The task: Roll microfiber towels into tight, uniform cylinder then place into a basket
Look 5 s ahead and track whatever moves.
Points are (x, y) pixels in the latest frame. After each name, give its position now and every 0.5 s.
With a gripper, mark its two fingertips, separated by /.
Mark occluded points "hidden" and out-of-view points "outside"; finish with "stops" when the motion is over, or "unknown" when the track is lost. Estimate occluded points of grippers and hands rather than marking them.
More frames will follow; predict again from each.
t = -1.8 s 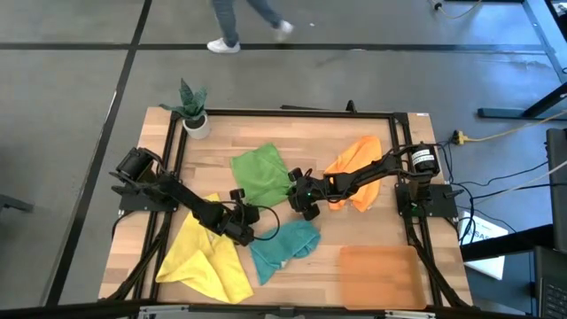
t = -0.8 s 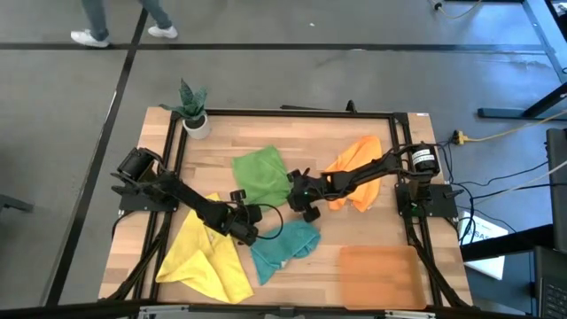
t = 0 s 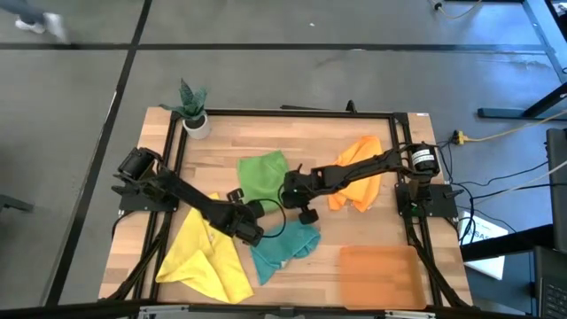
green microfiber towel: (264, 180) (263, 176) (261, 173) (260, 171) (259, 169) stops
robot's left gripper: (254, 212)/(254, 212) (252, 204)/(252, 204) (252, 201)/(252, 201) (249, 198)/(249, 198) (246, 194)/(246, 194) stops
robot's right gripper: (288, 204)/(288, 203) (286, 195)/(286, 195) (285, 187)/(285, 186) (282, 181)/(282, 180) (282, 179)/(282, 179) (280, 180)/(280, 179) (280, 180)/(280, 179) (281, 180)/(280, 179) (280, 185)/(280, 183) (281, 177)/(281, 173) (282, 177)/(281, 173)

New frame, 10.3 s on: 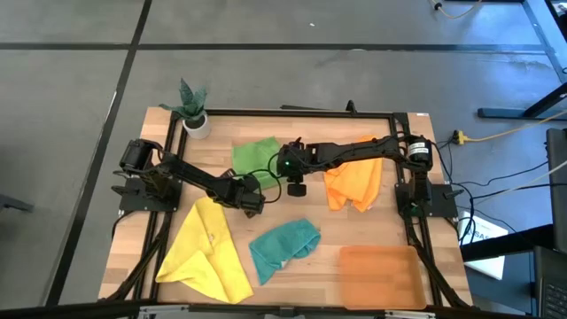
robot's left gripper: (246, 190)/(248, 194) (246, 195)/(248, 198) (246, 195)/(248, 199) (246, 195)/(248, 199) (246, 195)/(248, 199) (246, 195)/(248, 198) (246, 195)/(248, 198) (246, 195)/(248, 198) (246, 195)/(248, 199) (246, 195)/(248, 199) (246, 202)/(247, 206)
robot's right gripper: (286, 175)/(286, 168) (287, 176)/(287, 168) (287, 176)/(287, 168) (285, 191)/(283, 183) (282, 196)/(279, 190) (280, 189)/(277, 182) (280, 193)/(277, 186) (277, 188)/(274, 181) (277, 183)/(275, 178) stops

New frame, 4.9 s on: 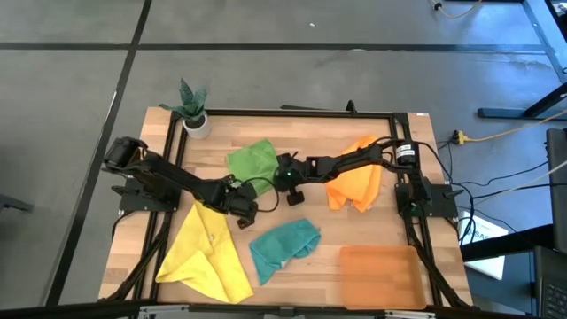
green microfiber towel: (254, 167) (254, 168) (254, 168) (256, 170) (258, 172) (260, 175) (265, 178) (271, 178) (275, 173) (280, 165) (283, 157)
robot's left gripper: (246, 199)/(248, 203) (245, 205)/(245, 210) (246, 201)/(247, 205) (244, 197)/(245, 201) (244, 197)/(244, 199) (245, 207)/(245, 207) (252, 209)/(252, 209) (251, 202)/(251, 202) (252, 191)/(252, 191) (255, 177)/(255, 177) (257, 168)/(257, 168)
robot's right gripper: (277, 182)/(277, 181) (277, 182)/(277, 182) (277, 182)/(277, 182) (277, 182)/(277, 182) (276, 185)/(276, 185) (282, 189)/(282, 188) (287, 197)/(287, 197) (288, 197)/(288, 196) (287, 189)/(287, 189) (290, 178)/(290, 178) (293, 161)/(293, 160)

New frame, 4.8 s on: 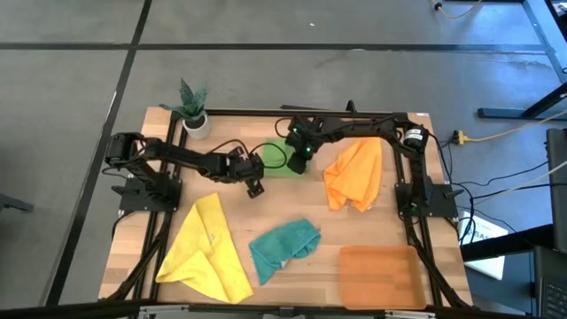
robot's left gripper: (257, 171)/(257, 171) (260, 173)/(260, 173) (263, 166)/(263, 166) (263, 159)/(263, 159) stops
robot's right gripper: (291, 166)/(291, 166) (294, 157)/(294, 157) (295, 156)/(295, 156) (295, 159)/(295, 159) (296, 159)/(296, 159) (294, 161)/(296, 158) (295, 150)/(298, 145) (291, 164)/(292, 157) stops

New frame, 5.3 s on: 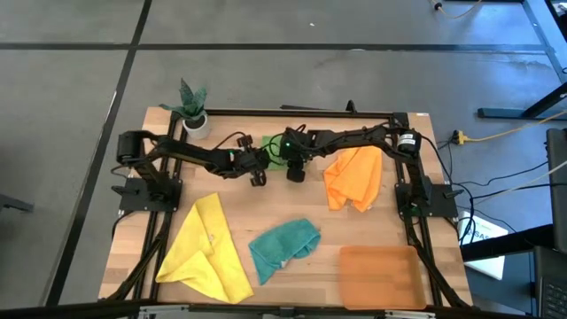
green microfiber towel: (283, 153) (278, 158) (263, 175) (258, 185) stops
robot's left gripper: (262, 155)/(263, 158) (251, 156)/(252, 159) (243, 179)/(244, 183) (237, 209)/(238, 213) stops
robot's right gripper: (289, 164)/(290, 158) (285, 170)/(285, 164) (272, 188)/(272, 182) (270, 199)/(269, 192) (269, 193)/(267, 187) (274, 194)/(272, 187) (285, 198)/(282, 192) (284, 193)/(281, 187) (280, 194)/(277, 187) (278, 191)/(275, 184) (277, 190)/(274, 184)

